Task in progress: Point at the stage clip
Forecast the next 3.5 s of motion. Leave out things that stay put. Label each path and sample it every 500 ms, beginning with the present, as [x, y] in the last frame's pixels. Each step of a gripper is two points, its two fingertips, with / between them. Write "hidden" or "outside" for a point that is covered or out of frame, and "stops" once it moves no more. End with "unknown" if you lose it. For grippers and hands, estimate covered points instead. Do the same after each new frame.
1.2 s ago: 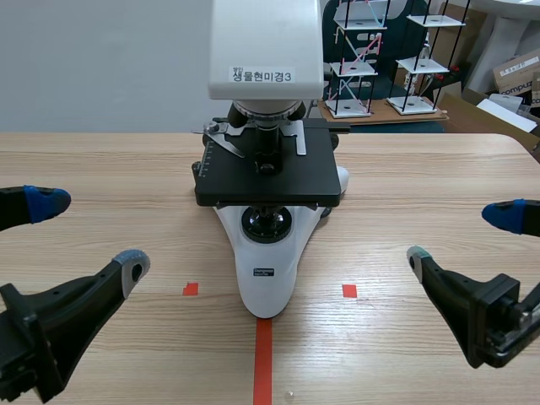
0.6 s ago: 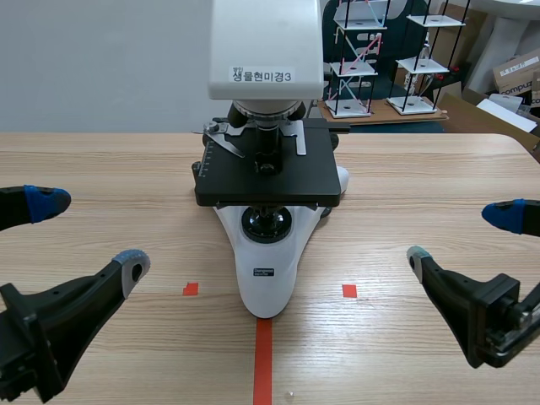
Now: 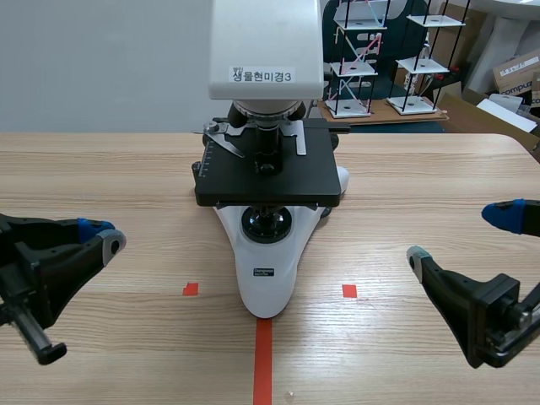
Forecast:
left gripper: [113, 228]/[122, 236] [134, 182]/[140, 187] [158, 144]/[163, 149] [171, 128]/[176, 132] [178, 128]/[183, 132] stops

